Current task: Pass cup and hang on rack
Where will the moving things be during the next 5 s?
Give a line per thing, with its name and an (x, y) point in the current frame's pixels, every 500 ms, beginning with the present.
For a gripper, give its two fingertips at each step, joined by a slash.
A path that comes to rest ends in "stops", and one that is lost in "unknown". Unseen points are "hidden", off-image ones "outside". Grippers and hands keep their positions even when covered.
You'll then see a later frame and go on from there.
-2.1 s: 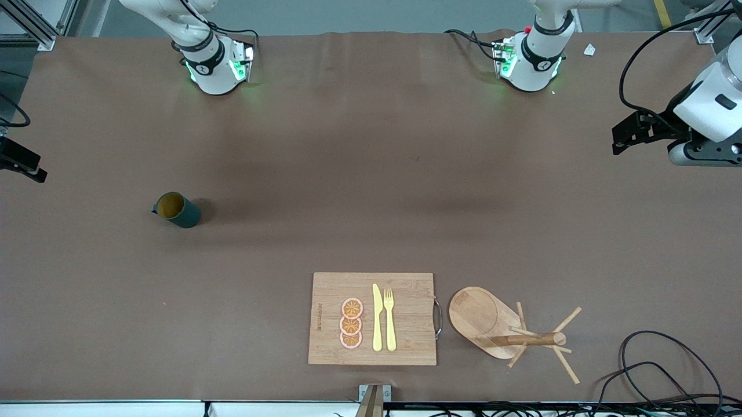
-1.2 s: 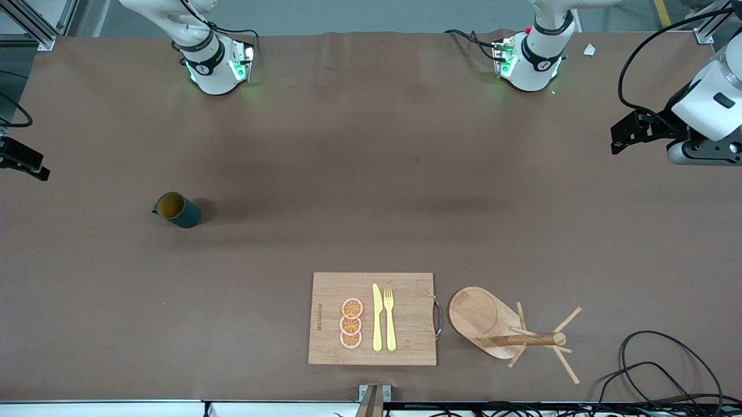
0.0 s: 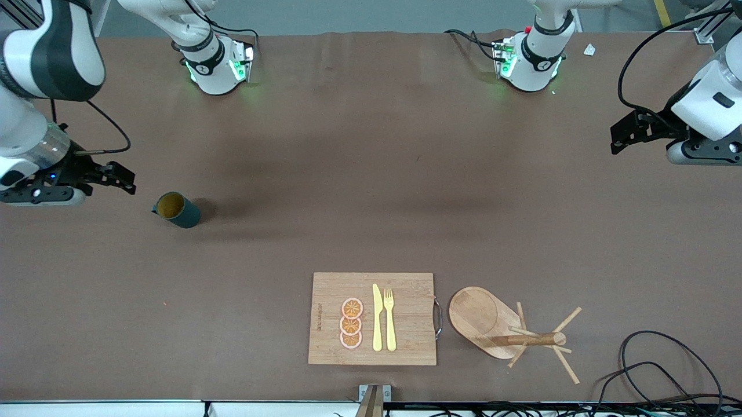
dark teal cup with yellow interior: (177, 210) (177, 210) (177, 210) (177, 210) (177, 210) (177, 210) (177, 210) (183, 208) (249, 192) (316, 175) (381, 159)
robot's left gripper: (614, 151)/(665, 153) (613, 149)/(664, 151) (614, 149)/(664, 150) (614, 149)/(664, 150) (613, 148)/(663, 150) (613, 148)/(663, 150) (614, 147)/(664, 149) (614, 147)/(664, 149) (612, 147)/(663, 149) (609, 145)/(660, 147) (598, 143)/(647, 146)
robot's right gripper: (91, 192)/(131, 191) (122, 195)/(157, 195) (157, 203)/(190, 201) (170, 209)/(201, 208) (175, 211)/(205, 209) (172, 210)/(200, 209) (181, 211)/(185, 211) (188, 207)/(189, 207) (239, 188)/(241, 188) (315, 163)/(317, 163) (388, 164)/(389, 165)

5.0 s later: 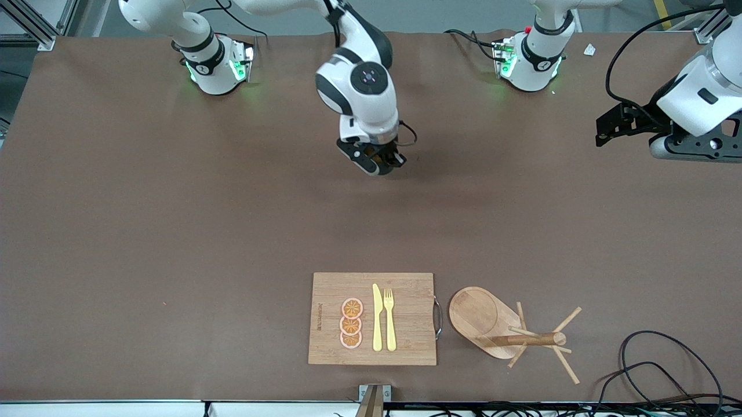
dark teal cup with yellow interior: (380, 159) (394, 163) (398, 159) (406, 165) (414, 169) (416, 171) stops
robot's left gripper: (598, 143)/(647, 146) (598, 149)/(645, 147) (587, 158)/(634, 155) (559, 159)/(605, 154) (543, 159)/(589, 154) (537, 168)/(582, 163) (532, 171)/(577, 166) (535, 173)/(579, 166) (534, 168)/(579, 161) stops
robot's right gripper: (387, 163)/(388, 164) (398, 171)/(399, 172) (399, 166)/(399, 167) (404, 173)/(404, 175) (411, 179)/(411, 181) (412, 183)/(412, 185) (412, 178)/(413, 191) (413, 173)/(414, 195) (412, 175)/(412, 197) (382, 163)/(388, 187) (314, 143)/(334, 166)

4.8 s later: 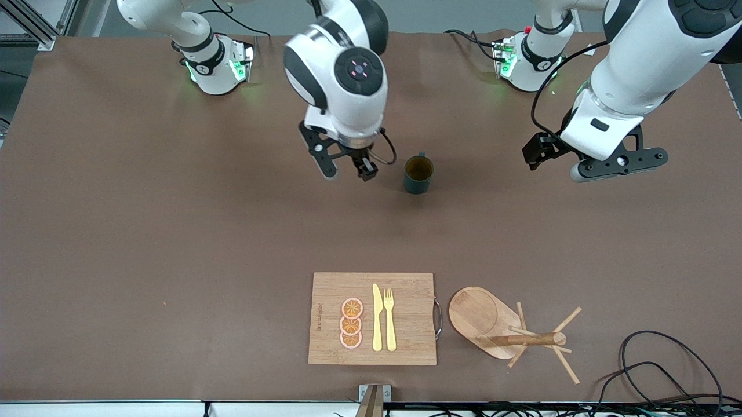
robot's left gripper: (532, 166)/(577, 159) (537, 164)/(583, 158) (536, 158)/(583, 153) (494, 162)/(540, 159) (416, 147)/(455, 141) (392, 147)/(423, 138) (390, 158)/(418, 148) (393, 165)/(420, 154) (395, 166)/(421, 155) (391, 163)/(418, 152) (393, 157)/(420, 142)
robot's right gripper: (348, 149)/(362, 174) (260, 145)/(286, 162) (181, 158)/(215, 164) (127, 174)/(163, 172) (103, 182)/(139, 176) (113, 177)/(147, 170) stops

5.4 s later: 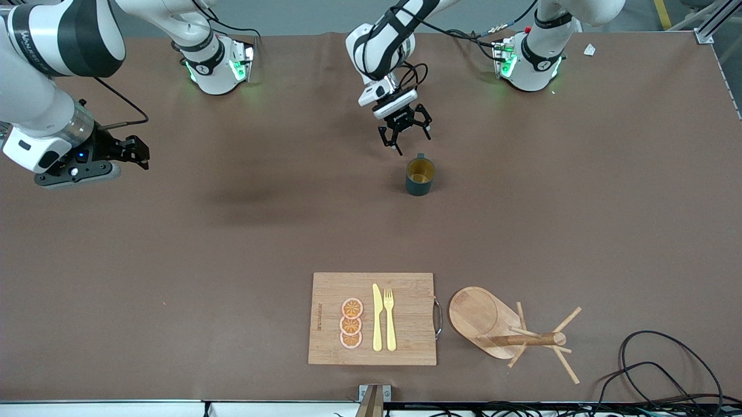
dark teal cup with yellow interior: (420, 176) (420, 176) (420, 176) (422, 179) (420, 185) (417, 190) (406, 190) (404, 207) (435, 229) (462, 244) (477, 249)
robot's left gripper: (402, 154)/(428, 139) (400, 155)/(427, 145) (410, 165)/(436, 155) (409, 174)/(434, 166) (409, 177)/(423, 173) (407, 179)/(414, 177) (391, 180)/(397, 177) (385, 196)/(391, 192) (416, 217)/(422, 212) (447, 232)/(453, 226) (462, 235)/(468, 229)
robot's right gripper: (111, 172)/(145, 166) (111, 172)/(145, 166) (110, 172)/(144, 166) (110, 172)/(144, 166) (110, 172)/(144, 166) (110, 172)/(144, 166) (110, 172)/(144, 166) (105, 173)/(140, 167) (65, 175)/(112, 170) (44, 180)/(92, 176) (45, 177)/(91, 178)

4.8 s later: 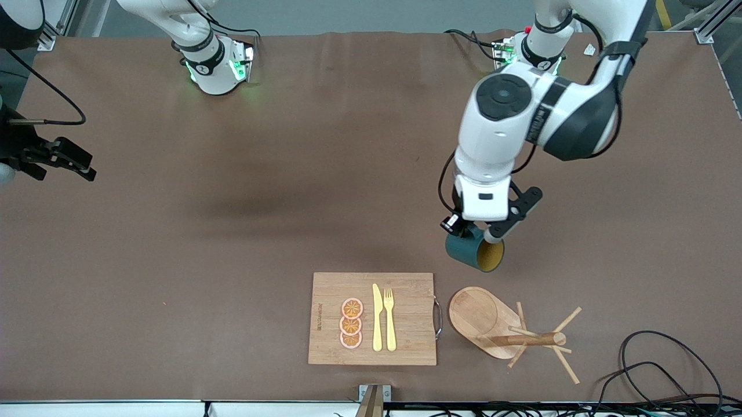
dark teal cup with yellow interior: (474, 250) (485, 250) (500, 261) (504, 277) (493, 292) (486, 299) (490, 309) (497, 321) (506, 327) (514, 329) (512, 329)
robot's left gripper: (458, 233)/(464, 228) (474, 240)/(479, 233) (496, 253)/(498, 245) (502, 268)/(502, 259) (494, 289)/(492, 279) (490, 293)/(488, 284) (489, 302)/(488, 292) (503, 316)/(500, 307) (513, 322)/(510, 312) stops

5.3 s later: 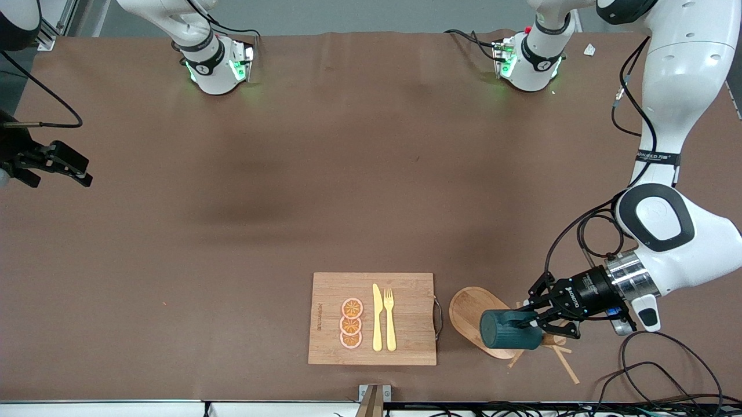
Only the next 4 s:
robot's left gripper: (518, 326)/(515, 317) (521, 327)/(517, 318) (527, 335)/(517, 310) (536, 331)/(524, 290) (549, 270)/(567, 242) (625, 195)/(666, 184) (636, 131)/(681, 125) (615, 120)/(663, 117) (613, 121)/(661, 118)

